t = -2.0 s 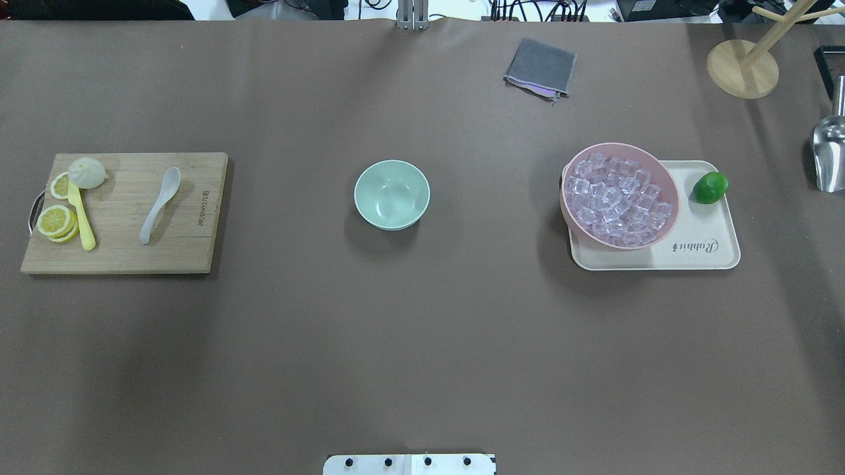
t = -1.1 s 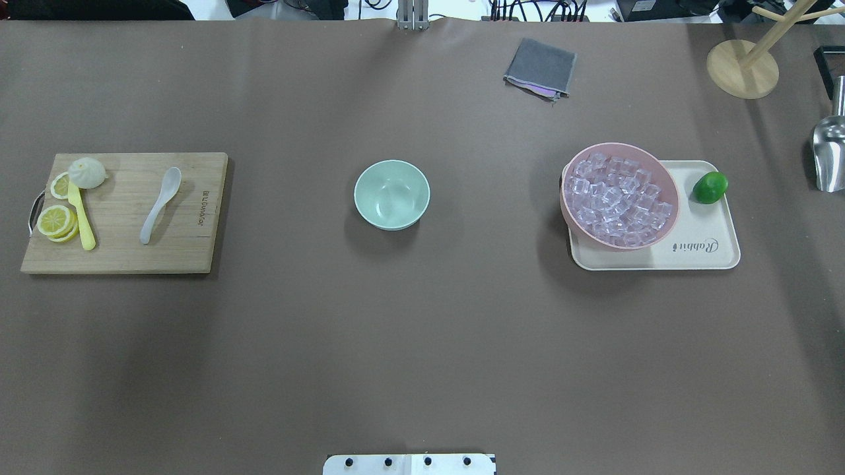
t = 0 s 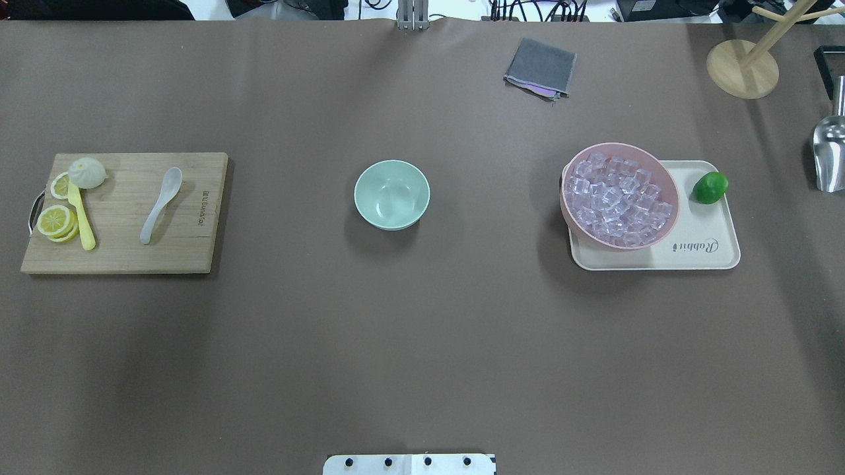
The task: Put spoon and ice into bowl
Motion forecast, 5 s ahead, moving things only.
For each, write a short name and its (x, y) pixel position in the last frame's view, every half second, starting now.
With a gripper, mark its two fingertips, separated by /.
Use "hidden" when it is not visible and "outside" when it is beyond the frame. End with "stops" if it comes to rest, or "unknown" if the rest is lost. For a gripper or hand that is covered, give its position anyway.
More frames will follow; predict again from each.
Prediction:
robot's left gripper: outside outside outside outside outside outside outside outside outside/(37, 152) (82, 156)/(125, 166) (117, 164)/(160, 177)

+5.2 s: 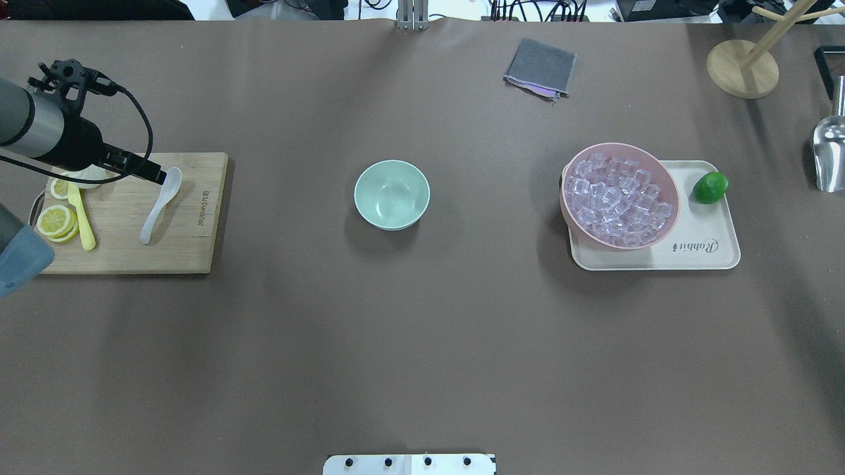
white spoon: (161, 205) (161, 205) (161, 205) (161, 205) (161, 205) (162, 205) (164, 205) (165, 206) (179, 194) (201, 176) (238, 167)
robot's left gripper: (121, 165)/(164, 179) (136, 182)/(180, 198) (133, 193)/(176, 209) (142, 202)/(169, 212) (145, 204)/(168, 213) (150, 210)/(171, 217) (158, 215)/(170, 219) (160, 216)/(167, 219) (163, 214)/(170, 216) (201, 189)/(209, 189) (238, 179)/(246, 178)
robot's right gripper: outside outside outside outside outside outside outside outside outside (825, 157)/outside (719, 145)/(772, 146)

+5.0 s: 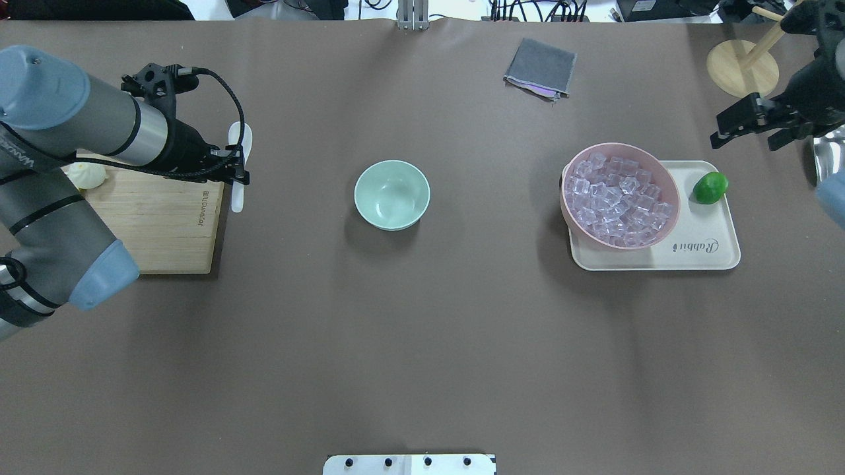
white spoon: (239, 166) (251, 169) (256, 172) (256, 173) (257, 173) (258, 174) (259, 174) (259, 174) (276, 179) (327, 190) (372, 196)
clear ice cube: (605, 195) (605, 195) (605, 195) (605, 195) (605, 195) (605, 195) (606, 196) (609, 198) (607, 192) (599, 182) (588, 177)
robot's left gripper: (239, 179)/(247, 178) (253, 182)/(261, 181) (257, 186)/(265, 185) (257, 187)/(265, 186) (259, 188)/(266, 187) (259, 188)/(267, 187) (259, 188)/(267, 187) (260, 188)/(267, 187) (265, 190)/(272, 189) (330, 207)/(338, 206) (379, 209)/(387, 208)
robot's right gripper: (716, 145)/(769, 146) (639, 157)/(693, 160) (611, 173)/(664, 175) (591, 177)/(639, 179) (593, 183)/(641, 186) (590, 192)/(634, 196) (591, 197)/(628, 200) (599, 199)/(615, 200) (599, 191)/(616, 192) (587, 180)/(604, 183) (576, 175)/(593, 178)

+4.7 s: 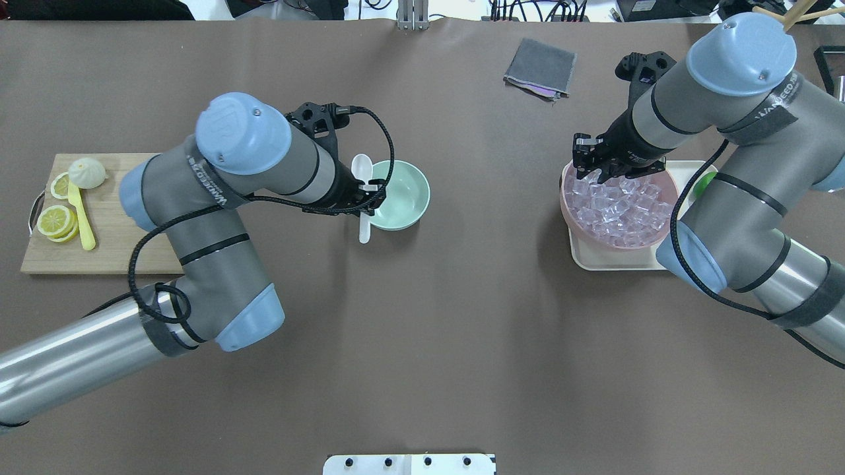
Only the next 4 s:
white spoon: (363, 197) (381, 195) (385, 202) (388, 209) stops
clear ice cube: (590, 177) (585, 177) (548, 175) (508, 174) (475, 173) hidden hidden hidden (384, 189)
robot's left gripper: (361, 211)/(369, 209) (383, 208)/(391, 207) (367, 209)/(403, 203) (314, 193)/(363, 192) (218, 158)/(265, 166) (168, 137)/(214, 146) (163, 136)/(210, 145) (162, 136)/(208, 145) (146, 127)/(194, 136)
robot's right gripper: (580, 176)/(597, 179) (575, 176)/(592, 179) (561, 175)/(578, 179) (514, 172)/(531, 177) (456, 166)/(472, 173) (404, 173)/(420, 180) (382, 181)/(398, 188) (371, 177)/(402, 191) (427, 170)/(479, 188)

